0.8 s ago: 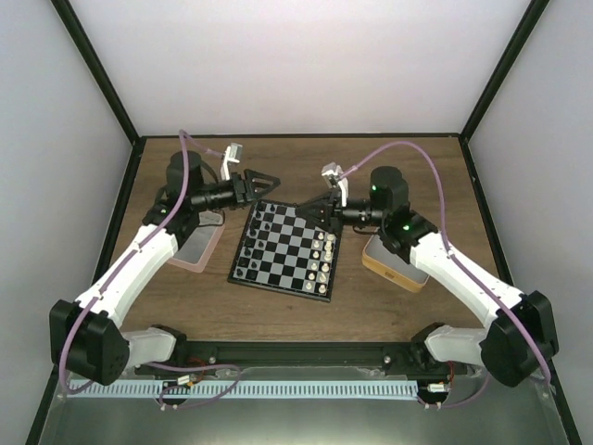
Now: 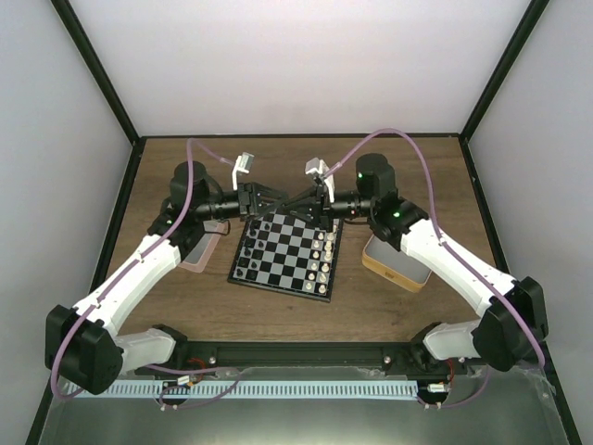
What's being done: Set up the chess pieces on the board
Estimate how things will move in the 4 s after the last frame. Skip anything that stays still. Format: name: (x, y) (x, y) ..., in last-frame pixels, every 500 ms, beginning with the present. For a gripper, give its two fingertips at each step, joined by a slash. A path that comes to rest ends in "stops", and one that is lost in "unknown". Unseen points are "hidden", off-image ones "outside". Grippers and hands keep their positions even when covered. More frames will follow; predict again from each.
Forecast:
black chess piece: (285, 201) (283, 199) (267, 202) hidden hidden hidden hidden hidden (262, 235)
robot's left gripper: (287, 199)/(288, 198) (283, 196)/(283, 196) (266, 205)/(267, 205) (264, 223)/(265, 223) (264, 227)/(264, 227) (263, 227)/(266, 227) (260, 224)/(268, 225) (243, 200)/(268, 200) (188, 192)/(223, 189)
robot's right gripper: (284, 211)/(284, 207) (279, 215)/(283, 202) (303, 209)/(324, 201) (319, 202)/(343, 199) (324, 200)/(348, 199) (325, 203)/(349, 202) (326, 202)/(350, 202) (342, 195)/(368, 196) (390, 208)/(426, 216)

